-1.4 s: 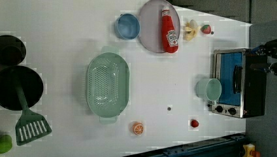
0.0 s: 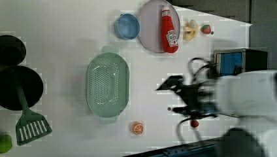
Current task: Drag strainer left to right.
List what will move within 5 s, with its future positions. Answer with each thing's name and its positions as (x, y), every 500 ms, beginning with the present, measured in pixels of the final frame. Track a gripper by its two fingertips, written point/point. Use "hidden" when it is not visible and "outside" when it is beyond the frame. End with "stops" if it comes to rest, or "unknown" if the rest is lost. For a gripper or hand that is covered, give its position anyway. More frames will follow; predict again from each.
green oval strainer: (108, 85) (108, 85) (112, 86) (116, 86) (118, 86) (129, 79) (146, 79) (158, 80) (170, 82) (180, 83) (187, 85)
black robot gripper: (156, 90)/(171, 109) (122, 89)/(132, 110) (118, 80)/(122, 101) (118, 77)/(120, 96) (118, 78)/(121, 97) (131, 69)/(131, 88) (146, 70)/(146, 89) (158, 71)/(158, 89) (169, 72)/(169, 90) (178, 74)/(179, 91) (193, 75)/(195, 93)

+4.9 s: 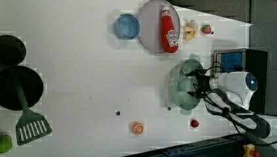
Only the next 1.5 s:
black robot gripper: (185, 75)/(187, 92) (216, 75)/(219, 93) (245, 75)/(249, 94) outside

